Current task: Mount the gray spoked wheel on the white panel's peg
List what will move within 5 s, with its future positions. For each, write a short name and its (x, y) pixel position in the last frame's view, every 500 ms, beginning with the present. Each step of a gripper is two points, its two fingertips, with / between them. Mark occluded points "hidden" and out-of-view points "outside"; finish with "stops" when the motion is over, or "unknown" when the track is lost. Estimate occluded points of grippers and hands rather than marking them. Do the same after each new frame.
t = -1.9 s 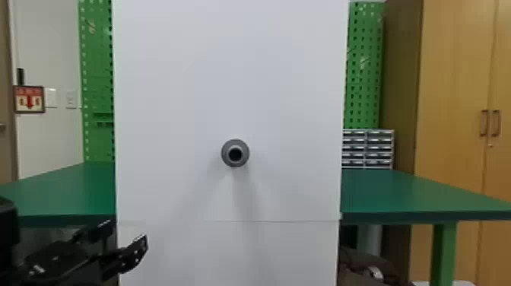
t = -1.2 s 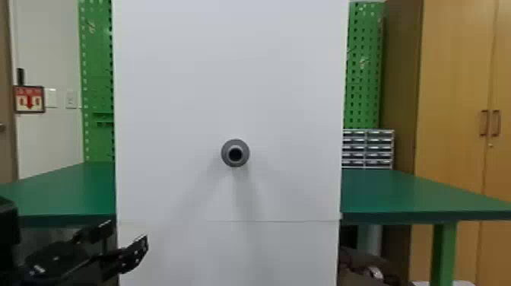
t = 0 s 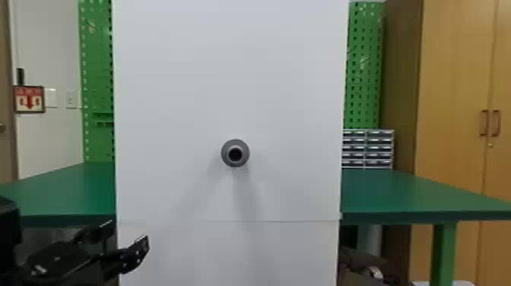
gray spoked wheel: hidden (273, 284) (265, 283) (250, 267) (237, 247) (234, 224) (237, 204) (239, 191) (240, 180) (232, 168) (234, 161)
robot's left gripper: (120, 218)/(151, 230) (120, 218)/(151, 230) (120, 218)/(151, 229) (119, 218)/(150, 230) (120, 218)/(151, 230) (121, 218)/(152, 230) (127, 217)/(158, 230) (132, 215)/(163, 227) (133, 214)/(163, 227) (135, 214)/(166, 227) (138, 213)/(169, 226)
robot's right gripper: outside outside outside (306, 264)/(311, 263) (294, 248)/(299, 247) (293, 225)/(298, 225) (294, 206)/(300, 206) (295, 196)/(301, 197) (297, 187)/(303, 187) (290, 177)/(296, 177) (290, 170)/(296, 171)

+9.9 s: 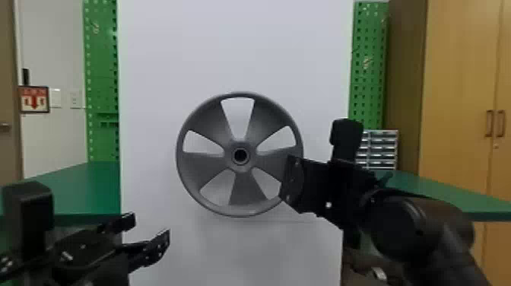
robot's right gripper: (295, 171)/(300, 172) (298, 171)/(303, 172) (301, 173)/(305, 174) (299, 172)/(303, 173) (294, 171)/(310, 174) (289, 170)/(322, 177) (285, 170)/(324, 177) (284, 169)/(323, 177) (273, 170)/(312, 177) (276, 194)/(317, 200) (266, 246)/(308, 249)

